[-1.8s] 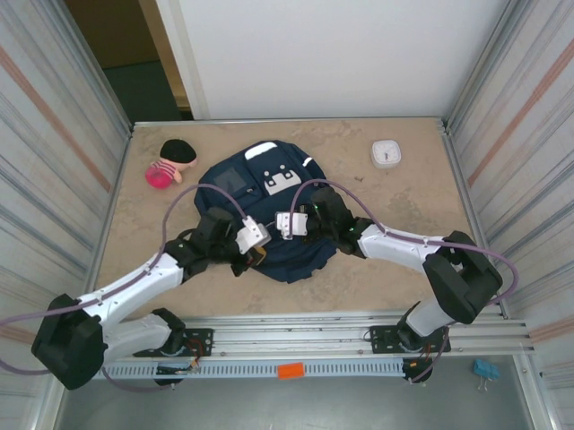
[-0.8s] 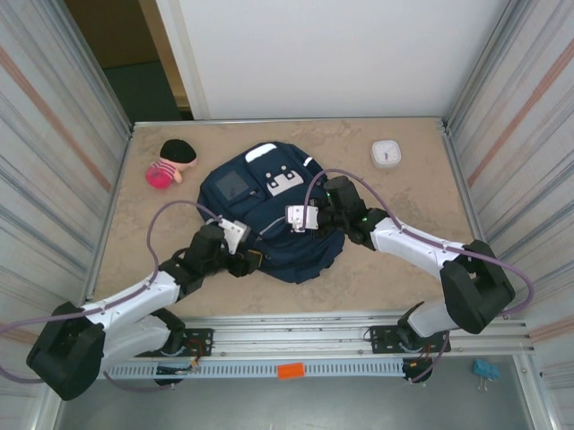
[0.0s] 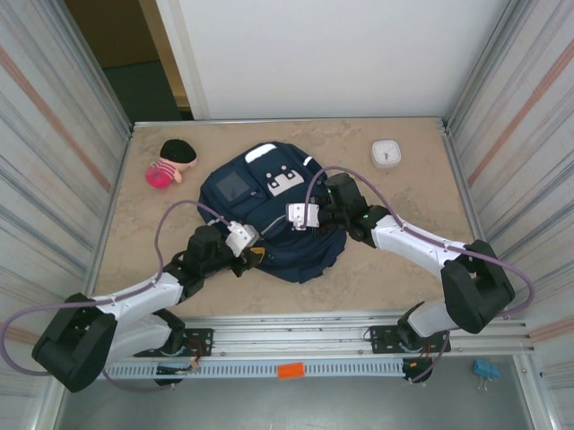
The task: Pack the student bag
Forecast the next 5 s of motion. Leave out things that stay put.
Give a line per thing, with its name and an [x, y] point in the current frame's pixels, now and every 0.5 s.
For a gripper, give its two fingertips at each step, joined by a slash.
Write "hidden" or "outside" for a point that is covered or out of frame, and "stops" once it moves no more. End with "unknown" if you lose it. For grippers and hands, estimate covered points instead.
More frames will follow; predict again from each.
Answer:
robot's left gripper: [258, 241]/[265, 249] [265, 245]/[265, 246] [272, 251]/[272, 252] [268, 253]/[268, 254] [267, 254]/[268, 254] [269, 255]/[269, 255] [285, 258]/[285, 259] [283, 228]/[292, 252] [283, 233]/[286, 249] [287, 237]/[287, 238] [282, 236]/[283, 237]
robot's right gripper: [294, 213]/[294, 212] [294, 213]/[294, 212] [295, 215]/[295, 214] [297, 221]/[307, 217] [301, 232]/[310, 241] [298, 230]/[298, 231] [291, 224]/[291, 224] [298, 212]/[299, 213] [300, 214]/[301, 215] [303, 214]/[311, 218] [296, 245]/[308, 242]

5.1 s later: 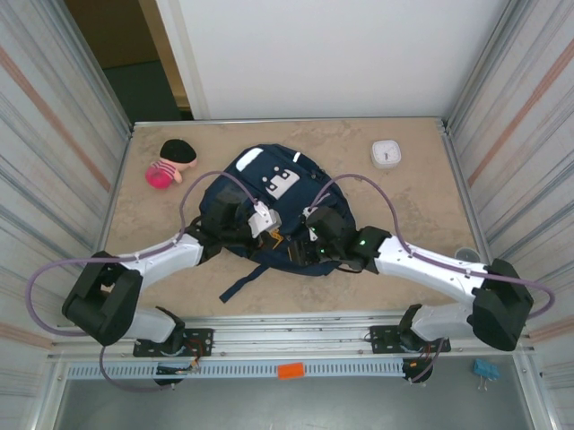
navy blue backpack: [277, 211] [278, 210] [278, 210] [277, 211] [276, 212] [274, 212] [274, 213] [272, 213] [268, 210] [265, 207] [264, 209]
robot's left gripper: [283, 236]/[283, 237] [284, 236]/[285, 237] [285, 229]/[285, 231] [283, 230]/[284, 231] [280, 232]/[281, 233] [278, 231]/[279, 232] [279, 230]/[279, 231] [276, 232]/[277, 233] [276, 230]/[277, 231] [272, 226]/[273, 227] [271, 227]/[272, 228]
robot's right gripper: [292, 249]/[305, 245] [289, 238]/[296, 235] [298, 231]/[299, 231] [297, 232]/[298, 232] [292, 235]/[296, 233] [296, 238]/[296, 237] [301, 234]/[301, 234] [286, 245]/[294, 241] [286, 240]/[291, 237] [296, 232]/[296, 232] [306, 223]/[306, 223]

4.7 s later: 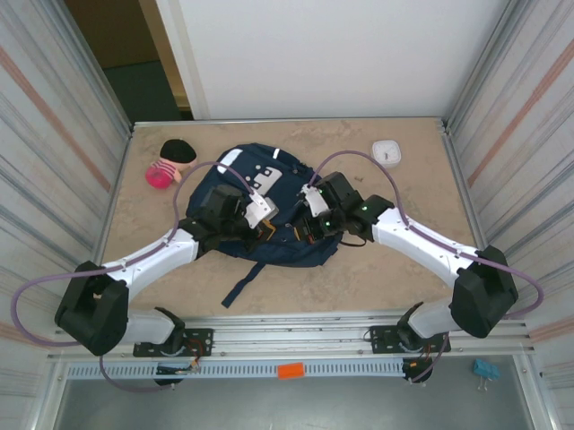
navy blue backpack: [265, 207] [263, 210] [262, 213] [259, 214] [253, 216] [254, 216] [250, 220] [248, 223] [247, 224] [247, 228] [246, 231]
robot's left gripper: [272, 226]/[273, 227] [271, 230]/[272, 231] [269, 234]/[270, 235] [266, 233]/[266, 234] [246, 224]/[256, 245] [274, 233]/[277, 241] [260, 238]/[260, 240] [254, 233]/[261, 256] [280, 234]/[281, 238] [255, 242]/[257, 248] [271, 234]/[276, 253]
robot's right gripper: [297, 231]/[297, 231] [308, 221]/[308, 221] [298, 226]/[300, 225] [301, 225]/[301, 225] [287, 242]/[287, 242] [290, 239]/[290, 239] [304, 226]/[304, 226] [294, 236]/[295, 235] stops

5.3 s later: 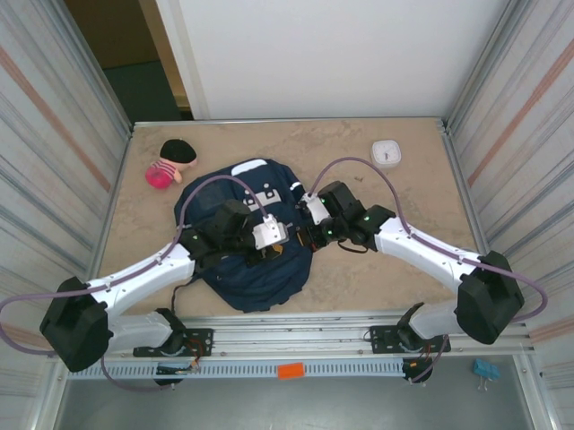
navy blue backpack: [246, 234] [247, 235] [248, 236] [248, 236] [250, 236] [252, 235] [254, 234] [265, 227] [278, 219] [292, 211] [294, 210]
robot's left gripper: [280, 240]/[282, 247] [281, 251]/[282, 253] [271, 231]/[278, 249] [235, 244]/[249, 246] [230, 250]/[245, 249] [200, 228]/[213, 217] [207, 231]/[216, 223] [240, 215]/[249, 209] [250, 198]/[260, 192] [239, 194]/[251, 186] [182, 151]/[214, 146]
robot's right gripper: [300, 234]/[300, 234] [301, 232]/[302, 232] [300, 207]/[310, 202] [278, 232]/[287, 230] [281, 242]/[292, 241] [278, 184]/[289, 184] [282, 210]/[290, 211] [320, 209]/[328, 212] [333, 194]/[341, 198] [332, 188]/[340, 192] [367, 143]/[398, 144]

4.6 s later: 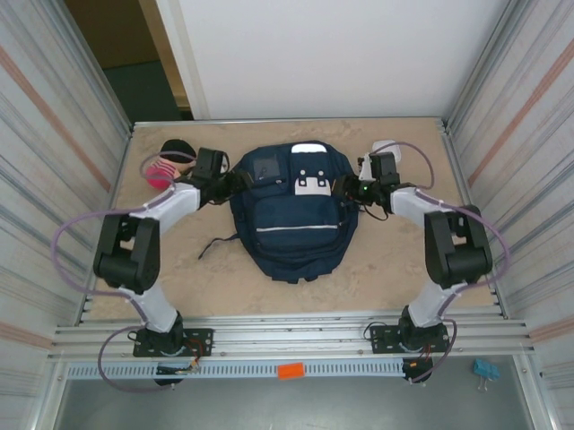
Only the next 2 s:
robot's left gripper: [233, 189]/[248, 180] [169, 158]/[205, 155] [170, 206]/[204, 209] [175, 212]/[206, 215] [166, 197]/[197, 196]
robot's right gripper: [335, 185]/[344, 189] [382, 147]/[417, 148] [396, 208]/[430, 211] [390, 216]/[420, 220] [382, 199]/[412, 201]

